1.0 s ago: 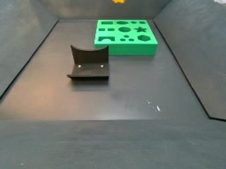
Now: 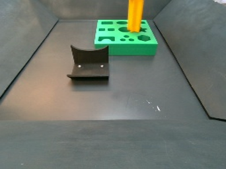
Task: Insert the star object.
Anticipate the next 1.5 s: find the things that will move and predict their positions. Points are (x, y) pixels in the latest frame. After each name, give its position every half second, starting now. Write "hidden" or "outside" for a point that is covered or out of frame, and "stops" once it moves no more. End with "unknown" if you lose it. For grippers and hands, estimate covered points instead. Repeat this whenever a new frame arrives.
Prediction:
yellow star peg: (135, 14) (143, 14) stops

